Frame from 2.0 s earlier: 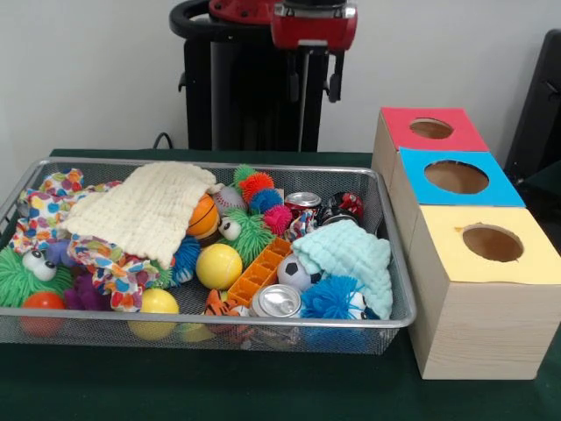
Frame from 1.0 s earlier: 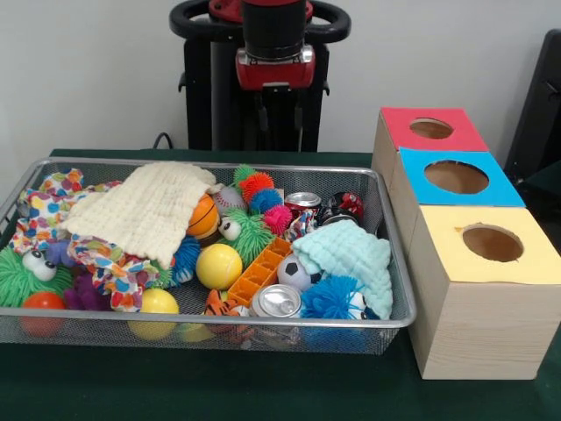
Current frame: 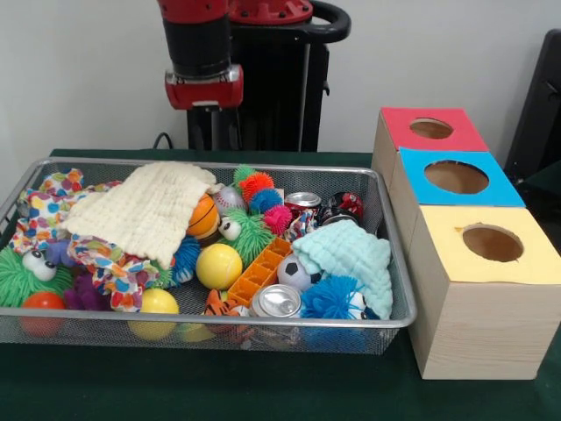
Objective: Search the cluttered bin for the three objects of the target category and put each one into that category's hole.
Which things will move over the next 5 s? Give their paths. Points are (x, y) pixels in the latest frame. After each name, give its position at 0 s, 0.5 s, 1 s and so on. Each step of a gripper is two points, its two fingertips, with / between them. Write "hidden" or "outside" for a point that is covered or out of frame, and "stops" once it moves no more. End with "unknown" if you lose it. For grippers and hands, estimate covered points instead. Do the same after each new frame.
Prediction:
cream cloth: (143, 211) (142, 213) (139, 216) (139, 218) (137, 220) (132, 221) (136, 218) stops
small orange basketball: (197, 215) (197, 215) (197, 221) (199, 228) (195, 231) (187, 256) stops
gripper: (230, 148)/(202, 150) (226, 197)/(198, 199) (215, 213)/(187, 215) (221, 215)/(192, 217) (209, 221)/(178, 223) (192, 218)/(160, 219) (170, 195)/(135, 195) (154, 173)/(117, 172) (156, 183)/(119, 182) (172, 192)/(135, 191) (190, 195)/(154, 195)

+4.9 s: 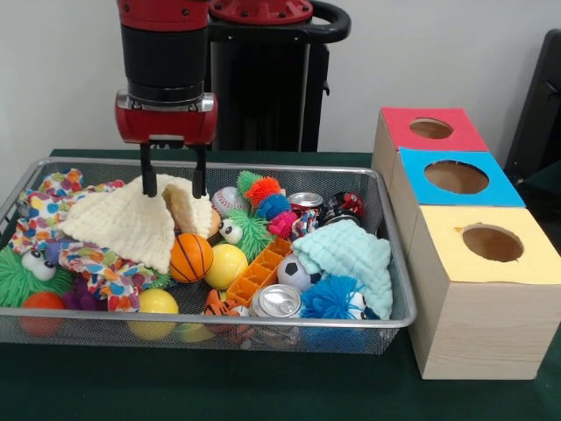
cream cloth: (138, 219) (138, 219) (138, 218) (141, 215) (144, 212) (147, 209) (149, 207) (150, 207) (153, 208) (154, 214) (156, 215)
small orange basketball: (188, 258) (188, 258) (188, 258) (188, 258) (188, 258) (188, 257) (188, 257) (188, 258) (190, 261) (194, 284) (195, 289)
gripper: (190, 195)/(153, 195) (198, 197)/(163, 198) (193, 205)/(159, 206) (206, 214)/(174, 216) (216, 218)/(186, 221) (206, 208)/(199, 208) (202, 204)/(202, 204) (198, 198)/(198, 198) (187, 174)/(187, 174) (194, 176)/(194, 176) (196, 172)/(196, 172)

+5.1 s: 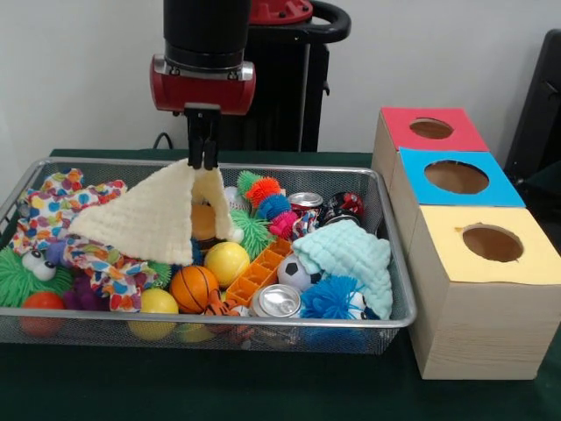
cream cloth: (156, 215) (169, 207) (248, 168) (263, 141) (277, 146) (269, 164) (280, 172) (289, 179) (278, 222) (275, 231) (275, 231)
gripper: (197, 169)/(197, 169) (206, 134)/(206, 134) (240, 76)/(240, 76) (275, 31)/(275, 31) (275, 46)/(275, 46) (275, 77)/(275, 77) (282, 90)/(282, 90) (301, 98)/(286, 96) (306, 97)/(272, 92) (279, 108)/(243, 102) (217, 129)/(184, 122)

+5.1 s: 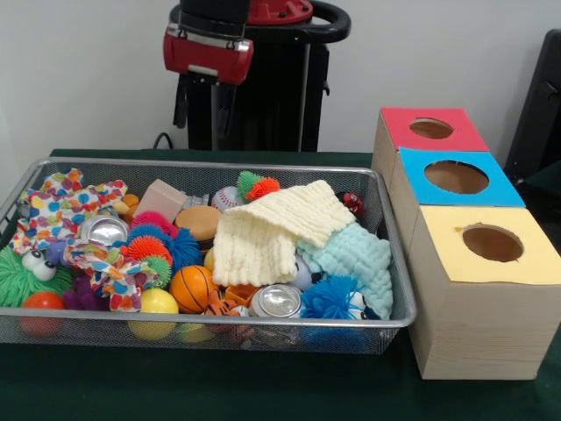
gripper: (212, 132)/(180, 125) (214, 139)/(185, 134) (208, 149)/(181, 144) (218, 150)/(193, 147) (223, 151)/(199, 149) (225, 152)/(201, 151) (212, 147)/(187, 145) (209, 138)/(183, 136) (217, 154)/(190, 154) (215, 159)/(189, 160) (215, 158)/(189, 161)

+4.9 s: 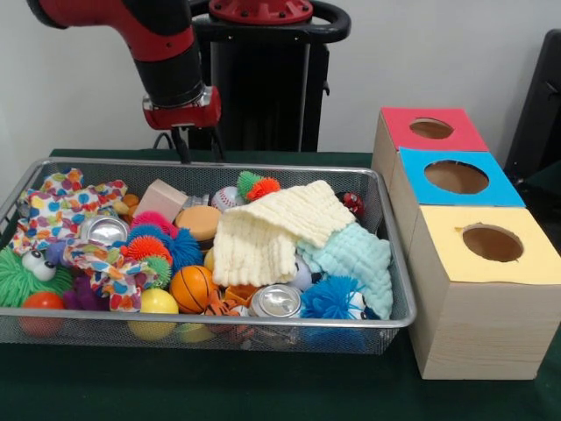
gripper: (215, 158)/(189, 161) (210, 152)/(183, 155) (195, 122)/(165, 123) (177, 135)/(147, 135) (171, 170)/(143, 170) (176, 185)/(149, 186) (179, 193)/(152, 196) (173, 203)/(146, 206) (170, 205)/(143, 209) (165, 205)/(138, 208) (146, 195)/(117, 196)

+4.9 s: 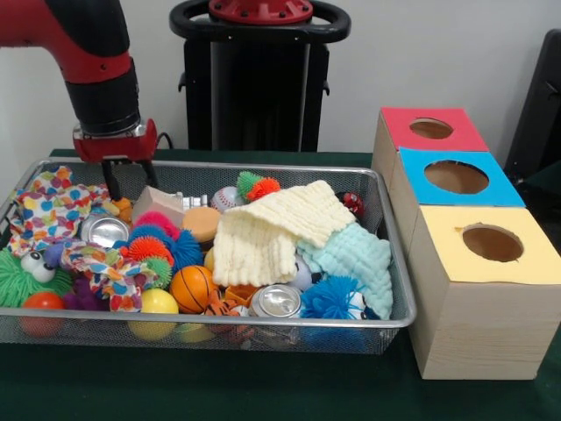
gripper: (148, 197)/(120, 199) (123, 185)/(96, 180) (108, 180)/(82, 173) (116, 185)/(90, 178) (124, 195)/(99, 189) (125, 206)/(100, 200) (121, 214)/(99, 208) (102, 211)/(102, 211) (102, 211)/(102, 211) (107, 205)/(107, 205) (111, 206)/(111, 206)

